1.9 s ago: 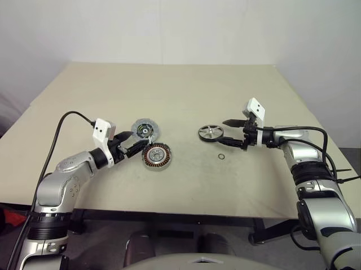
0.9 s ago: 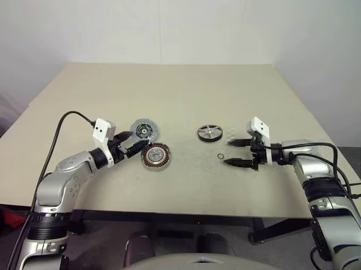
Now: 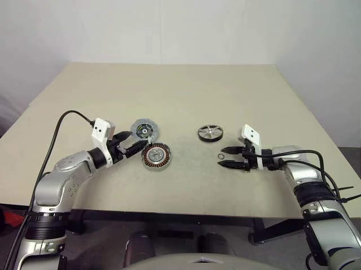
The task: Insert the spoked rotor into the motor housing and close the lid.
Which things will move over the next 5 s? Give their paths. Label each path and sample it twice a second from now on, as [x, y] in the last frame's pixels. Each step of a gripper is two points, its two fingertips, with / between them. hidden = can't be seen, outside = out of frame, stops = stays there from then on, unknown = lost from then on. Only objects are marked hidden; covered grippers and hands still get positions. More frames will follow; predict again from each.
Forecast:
small metal ring: [221, 156] [221, 156] [219, 152] [204, 137] [176, 144] [156, 149] [155, 151] [155, 152] stops
left gripper: [133, 133]/[148, 141] [132, 133]/[148, 141] [132, 133]/[148, 141] [131, 134]/[147, 142] [126, 138]/[142, 146] [119, 140]/[135, 148] stops
right gripper: [221, 150]/[217, 163] [220, 151]/[218, 162] [217, 150]/[217, 154] [204, 135]/[202, 138] [175, 142]/[174, 146] [154, 147]/[153, 151] [154, 148]/[153, 153] [154, 150]/[153, 155] [153, 151]/[152, 156] [152, 144]/[150, 160] [151, 138]/[147, 158]

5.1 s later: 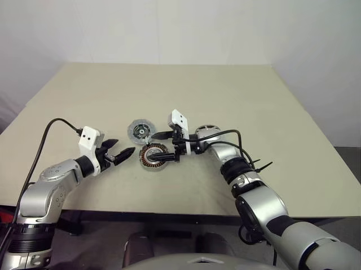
right gripper: [151, 137]/[147, 157] [149, 143]/[147, 152] [148, 147]/[147, 151] [148, 150]/[148, 153] [149, 143]/[149, 147] [159, 139]/[159, 149] [164, 140]/[165, 148] [171, 139]/[172, 145] [204, 122]/[204, 127] [230, 113]/[223, 120] [227, 131]/[226, 130]

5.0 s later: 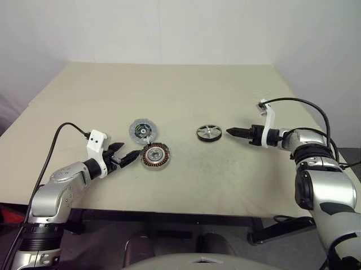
spoked rotor: [209, 133] [205, 132] [209, 132] [208, 132] [208, 132] [190, 127] [173, 123] [165, 134] [159, 144] [155, 151] [156, 152]
left gripper: [125, 143]/[141, 151] [124, 145]/[140, 152] [123, 145]/[139, 152] [123, 145]/[139, 153] [122, 146]/[139, 153] [122, 146]/[139, 153] [121, 146]/[138, 154] [120, 147]/[137, 154] stops
right gripper: [227, 131]/[226, 130] [218, 136]/[217, 134] [230, 131]/[228, 128] [224, 132]/[223, 128] [215, 134]/[213, 129] [198, 128]/[196, 124] [180, 121]/[179, 118] [172, 132]/[171, 129] [165, 141]/[163, 138] [161, 148]/[160, 144] [162, 148]/[160, 141]

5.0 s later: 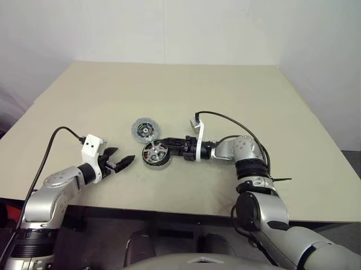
spoked rotor: [156, 152] [156, 151] [160, 149] [162, 147] stops
motor housing with copper coils: [157, 156] [158, 155] [161, 152] [163, 150] stops
left gripper: [118, 148]/[135, 156] [118, 148]/[135, 155] [118, 147]/[135, 155] [118, 147]/[135, 154] [118, 146]/[135, 154] [120, 145]/[136, 153] [119, 146]/[136, 154] [121, 144]/[137, 152] [122, 142]/[139, 150] stops
right gripper: [162, 148]/[160, 141] [162, 147]/[160, 142] [164, 144]/[162, 140] [167, 137]/[165, 133] [170, 129]/[168, 127] [168, 130]/[166, 129] [164, 141]/[163, 142] [167, 140]/[170, 146] [172, 139]/[178, 151] [175, 140]/[183, 155] [170, 141]/[178, 157]

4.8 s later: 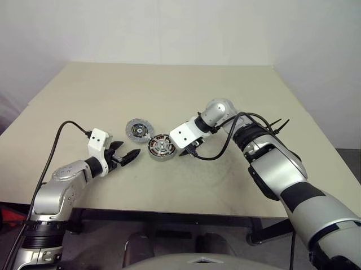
spoked rotor: [162, 146] [162, 146] [162, 145] [164, 142] [189, 141] [181, 139] [176, 137] [173, 135] stops
motor housing with copper coils: [162, 147] [162, 147] [162, 147] [164, 144] [189, 142] [181, 141] [176, 139] [173, 137] stops
round gray motor lid: [140, 130] [140, 130] [142, 129] [147, 120] [178, 120] hidden hidden [199, 136] [200, 138] [200, 141] [201, 142]
left gripper: [124, 142]/[141, 150] [123, 142]/[140, 150] [123, 142]/[140, 150] [122, 142]/[139, 149] [123, 147]/[140, 153] [123, 148]/[140, 154] [121, 149]/[139, 155] [120, 149]/[138, 155] [121, 146]/[139, 152] [122, 142]/[140, 148] [125, 141]/[141, 147]
right gripper: [172, 141]/[179, 156] [168, 142]/[177, 159] [168, 144]/[174, 153] [168, 143]/[173, 151] [192, 142]/[196, 150] [170, 139]/[173, 146] [166, 135]/[172, 143] [163, 132]/[171, 140] [171, 122]/[175, 127] [179, 111]/[179, 115] [204, 128]/[203, 130]

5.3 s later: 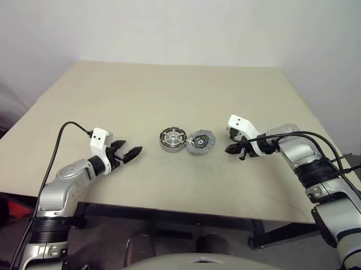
motor housing with copper coils: [173, 140] [171, 140] [169, 140] [168, 143] stops
round gray motor lid: [201, 142] [196, 139] [179, 126] [168, 138] [167, 138] [167, 141] stops
left gripper: [126, 141]/[143, 147] [124, 141]/[141, 147] [122, 142]/[139, 148] [121, 144]/[138, 150] [121, 144]/[138, 150] [121, 144]/[138, 150] [121, 143]/[138, 149] [120, 140]/[138, 146] [119, 140]/[137, 146] stops
right gripper: [226, 149]/[225, 151] [206, 143]/[205, 145] [181, 132]/[180, 134] [167, 135]/[166, 137] [162, 138]/[161, 140] [161, 138]/[160, 140] [163, 135]/[160, 140] [164, 126]/[153, 143] [164, 131]/[156, 147] [165, 131]/[158, 146] [166, 131]/[160, 145]

